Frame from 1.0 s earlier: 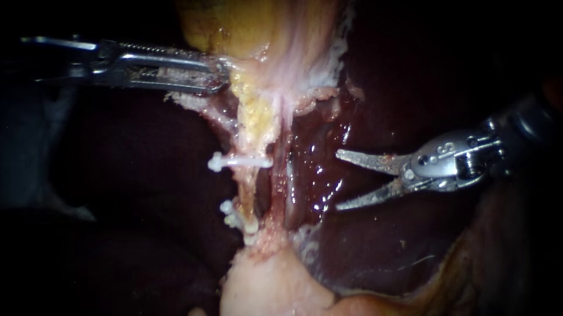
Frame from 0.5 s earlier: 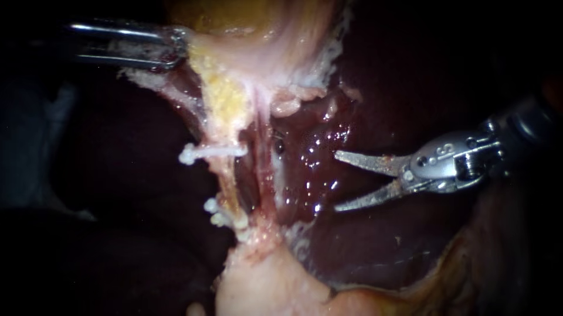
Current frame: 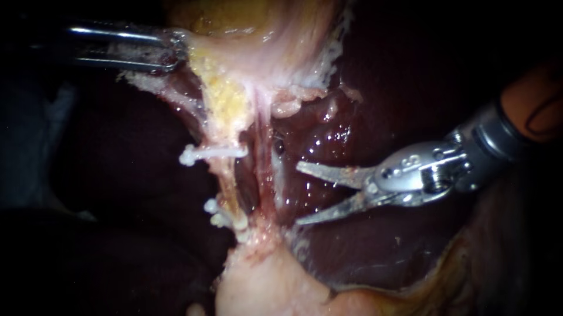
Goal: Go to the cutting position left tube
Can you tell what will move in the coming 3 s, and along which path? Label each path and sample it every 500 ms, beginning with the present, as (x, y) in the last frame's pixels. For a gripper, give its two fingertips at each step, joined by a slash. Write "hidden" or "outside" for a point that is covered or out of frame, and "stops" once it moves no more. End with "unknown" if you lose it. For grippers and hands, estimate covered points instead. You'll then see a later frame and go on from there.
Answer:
yellowish duct with white clips: (225, 153) (226, 154) (227, 155) (226, 156) (221, 159) (215, 164) (214, 167)
right gripper: (297, 165)/(296, 222) (251, 175)/(244, 229) (234, 172)/(224, 223) (206, 169)/(198, 217) (172, 171)/(167, 219) (157, 179)/(152, 228) (153, 183)/(148, 233)

